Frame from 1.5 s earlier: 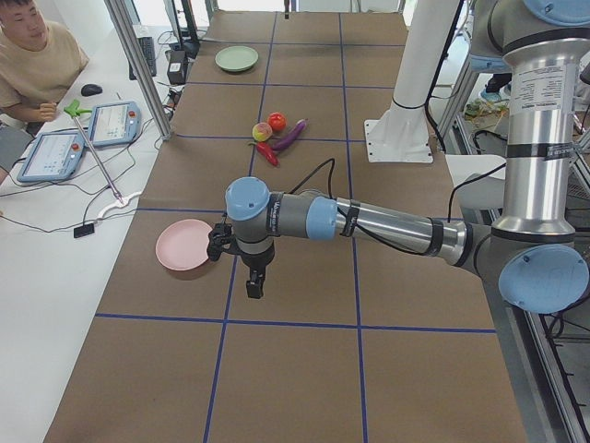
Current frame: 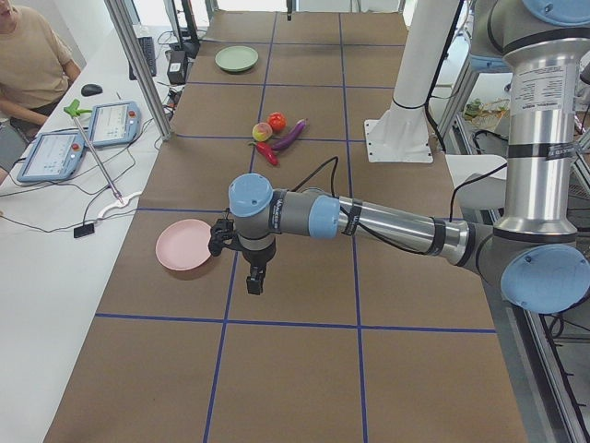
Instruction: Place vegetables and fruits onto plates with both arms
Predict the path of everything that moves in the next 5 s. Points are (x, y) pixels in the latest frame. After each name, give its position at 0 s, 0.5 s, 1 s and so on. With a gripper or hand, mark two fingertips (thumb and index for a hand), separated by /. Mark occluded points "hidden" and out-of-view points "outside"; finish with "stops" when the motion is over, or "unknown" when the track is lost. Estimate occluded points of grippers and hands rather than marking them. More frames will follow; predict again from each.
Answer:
red chili pepper: (265, 152) (265, 152) (265, 152) (265, 152) (265, 152) (265, 152) (265, 152) (266, 153) (266, 153) (242, 175) (205, 210)
robot's left gripper: (259, 289)/(267, 259) (251, 245)/(261, 218) (254, 187)/(263, 167) (260, 158)/(270, 142) (260, 147)/(270, 135) (257, 149)/(268, 137) (258, 154)/(269, 143) (258, 156)/(269, 145) (260, 155)/(268, 148) (239, 152)/(243, 147) (197, 205)/(200, 199)
robot's right gripper: (290, 23)/(289, 17) (289, 26)/(288, 21) (290, 33)/(287, 29) (288, 38)/(285, 34) (287, 40)/(284, 36) (287, 41)/(284, 37) (288, 41)/(284, 37) (288, 41)/(285, 37) (288, 41)/(285, 37) (287, 41)/(283, 37) (283, 46)/(280, 42)

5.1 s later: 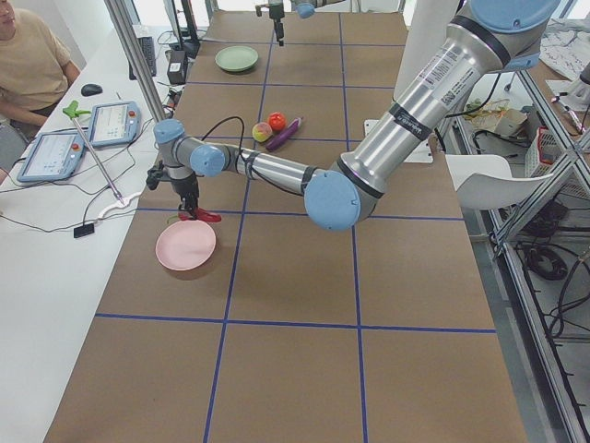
red chili pepper: (198, 216) (193, 228) (187, 241) (184, 247) stops
round red fruit: (277, 122) (277, 122) (277, 122) (277, 122) (277, 122) (277, 122) (277, 122) (276, 122) (264, 108) (251, 91) (232, 62)
robot's left gripper: (194, 218)/(197, 211) (189, 255)/(189, 248) (182, 254)/(181, 243) (179, 244)/(177, 226) (179, 238)/(177, 219) (179, 236)/(177, 217) (179, 236)/(178, 217) (180, 235)/(179, 217) (184, 224)/(182, 206) (214, 183)/(208, 166) (252, 143)/(240, 129)
robot's right gripper: (282, 48)/(280, 44) (279, 70)/(279, 65) (285, 89)/(285, 82) (282, 104)/(283, 97) (278, 117)/(279, 109) (276, 121)/(277, 113) (277, 123)/(278, 115) (277, 126)/(278, 119) (270, 118)/(273, 112) (243, 84)/(247, 79) (230, 64)/(235, 58)

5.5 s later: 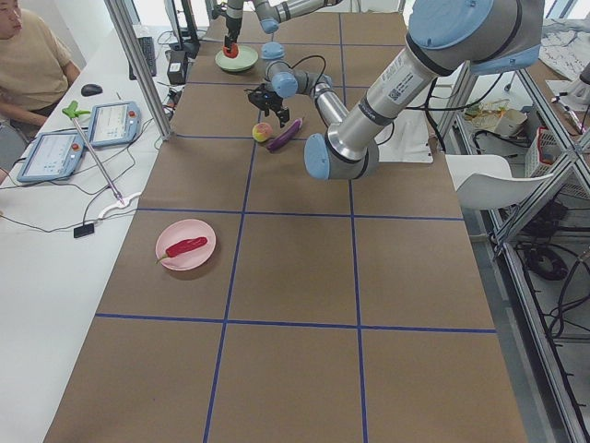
purple eggplant: (285, 135) (285, 135) (284, 135) (281, 138) (255, 148) (229, 159) (197, 180) (172, 208) (162, 232) stops
round red fruit: (230, 51) (236, 51) (240, 50) stops
robot's left gripper: (280, 128)/(267, 118) (298, 131)/(283, 123) (300, 135)/(284, 127) (295, 132)/(288, 129) (290, 132)/(284, 128) (259, 147)/(253, 142) (213, 180)/(208, 174) (183, 215)/(181, 209) (175, 238)/(173, 230) (172, 240)/(167, 221) (169, 231)/(163, 212)
robot's right gripper: (230, 54)/(235, 47) (235, 53)/(240, 45) (235, 51)/(242, 42) (233, 48)/(239, 40) (234, 50)/(240, 43) (239, 59)/(247, 54) (252, 65)/(260, 61) (259, 67)/(267, 64) (265, 76)/(273, 72) (274, 92)/(282, 88) (277, 108)/(287, 104)

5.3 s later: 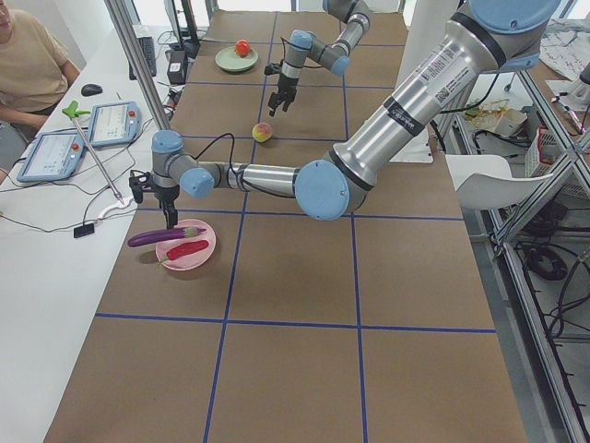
yellow-pink peach: (262, 132) (262, 132) (262, 132) (262, 132) (262, 132) (262, 132) (262, 132) (257, 126) (246, 114) (244, 81) (243, 54)
robot's left gripper: (170, 228)/(163, 209) (171, 226)/(164, 207) (173, 223)/(166, 204) (175, 222)/(167, 203) (175, 220)/(168, 202) (176, 219)/(168, 200) (178, 221)/(170, 202) (179, 221)/(171, 202) (180, 215)/(172, 195) (192, 209)/(189, 189) (210, 205)/(212, 186)
robot's right gripper: (272, 117)/(284, 113) (264, 126)/(277, 122) (260, 128)/(275, 124) (257, 128)/(273, 125) (256, 130)/(272, 127) (256, 131)/(272, 128) (256, 134)/(270, 130) (254, 132)/(268, 129) (239, 110)/(252, 108) (233, 77)/(243, 73) (241, 54)/(248, 48)

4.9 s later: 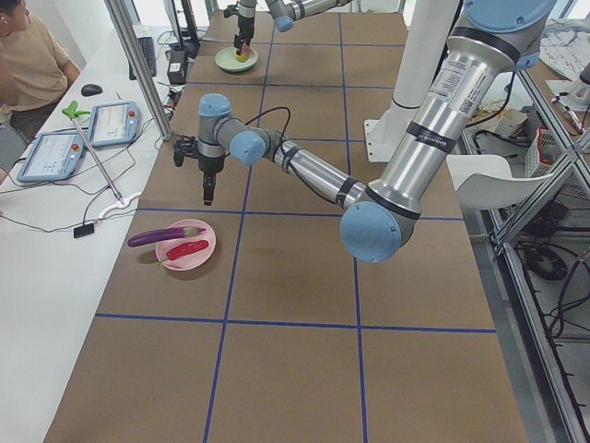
person's hand: outside outside outside outside (41, 126)/(39, 134) (36, 116)/(35, 124) (28, 102)/(30, 108) (20, 88)/(25, 93) (21, 107)/(24, 114) (25, 138)/(23, 148) (27, 141)/(24, 151)
robot's left gripper: (207, 205)/(209, 186) (223, 211)/(228, 191) (255, 220)/(261, 196) (282, 219)/(287, 194) (292, 220)/(296, 195) (291, 227)/(296, 202) (283, 243)/(292, 219) (256, 259)/(268, 234) (238, 274)/(250, 245) (238, 290)/(248, 258) (243, 305)/(251, 273)
robot's right gripper: (240, 57)/(247, 51) (246, 49)/(251, 41) (245, 53)/(250, 45) (243, 59)/(248, 51) (244, 59)/(249, 51) (254, 43)/(258, 37) (274, 25)/(276, 21) (286, 21)/(287, 17) (283, 20)/(283, 15) (282, 12)/(281, 6) (288, 5)/outside

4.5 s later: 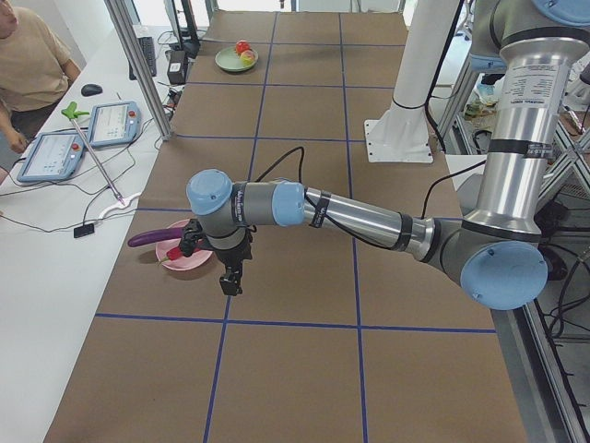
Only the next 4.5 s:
person's hand: (26, 141)/(23, 151) (27, 141)/(24, 151) outside outside outside outside (19, 39)/(10, 30) stops
robot's left gripper: (238, 291)/(248, 260) (244, 306)/(252, 274) (249, 314)/(256, 282) (248, 315)/(255, 282) (245, 306)/(253, 274) (237, 298)/(247, 266) (235, 295)/(245, 264) stops

